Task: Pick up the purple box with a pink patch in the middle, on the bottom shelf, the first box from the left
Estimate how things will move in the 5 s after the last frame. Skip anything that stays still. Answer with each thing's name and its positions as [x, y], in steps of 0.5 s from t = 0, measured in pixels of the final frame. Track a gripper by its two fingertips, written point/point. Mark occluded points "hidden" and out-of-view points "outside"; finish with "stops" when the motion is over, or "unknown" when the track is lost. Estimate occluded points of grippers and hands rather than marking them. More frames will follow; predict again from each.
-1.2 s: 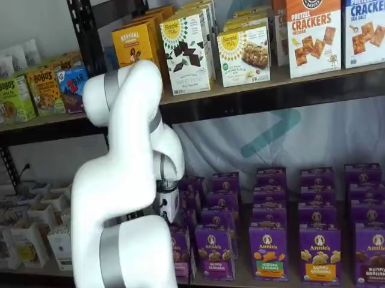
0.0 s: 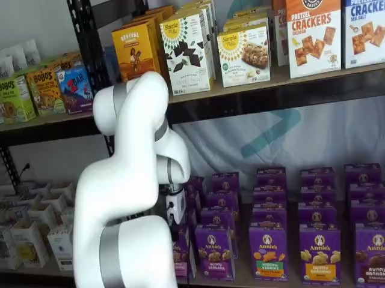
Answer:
gripper: [176, 239]/[183, 222] [177, 240]/[183, 224] [178, 245]/[184, 229] [179, 247]/[185, 231] [179, 249]/[185, 232] [179, 248]/[185, 233] [180, 247]/[185, 235] [179, 248]/[184, 236] [178, 249]/[182, 237] [178, 249]/[181, 240] [179, 248]/[182, 241]

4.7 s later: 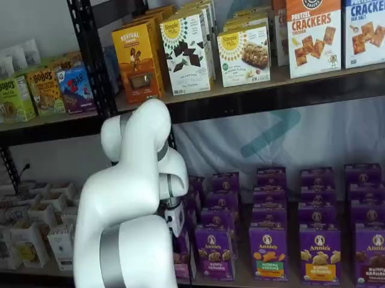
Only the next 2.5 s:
gripper: [178, 249]/[181, 241] [179, 248]/[181, 241] [178, 248]/[181, 241] [174, 249]/[177, 243] [174, 246]/[176, 239] [170, 241]/[173, 234]

